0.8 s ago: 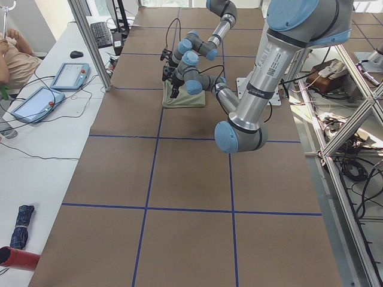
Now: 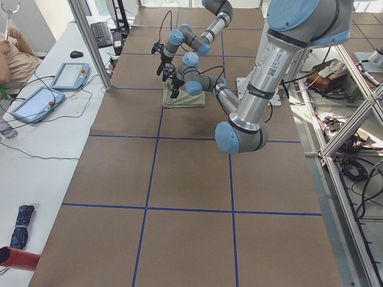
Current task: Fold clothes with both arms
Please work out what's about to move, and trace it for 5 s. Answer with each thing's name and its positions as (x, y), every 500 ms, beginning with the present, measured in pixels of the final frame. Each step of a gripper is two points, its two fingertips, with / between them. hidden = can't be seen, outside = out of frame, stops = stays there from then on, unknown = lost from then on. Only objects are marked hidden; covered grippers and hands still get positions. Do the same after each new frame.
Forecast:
robot's left gripper: (171, 97)/(172, 85) (171, 97)/(172, 85) (171, 98)/(172, 85) (171, 98)/(172, 86) (172, 98)/(172, 86) (172, 101)/(173, 89) (169, 103)/(167, 92) (166, 102)/(165, 95) (166, 103)/(165, 97) (166, 103)/(165, 98) (162, 102)/(162, 101)
robot's right gripper: (159, 76)/(164, 68) (164, 81)/(168, 75) (165, 81)/(168, 77) (165, 78)/(166, 78) (163, 74)/(163, 74) (161, 75)/(164, 70) (161, 73)/(165, 65) stops

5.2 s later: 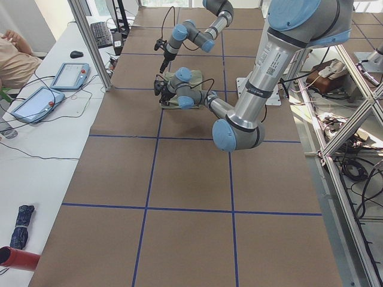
robot's left gripper: (160, 102)/(160, 102) (159, 103)/(159, 102) (159, 108)/(161, 98) (156, 119)/(162, 107) (149, 160)/(160, 146) (165, 199)/(172, 180) (174, 210)/(180, 189) (173, 204)/(179, 183) (172, 198)/(179, 177) stops
robot's right gripper: (161, 73)/(166, 65) (161, 73)/(166, 65) (160, 69)/(164, 61) (161, 44)/(161, 36) (173, 18)/(171, 11) (187, 11)/(187, 5) (190, 7)/(190, 2) stops

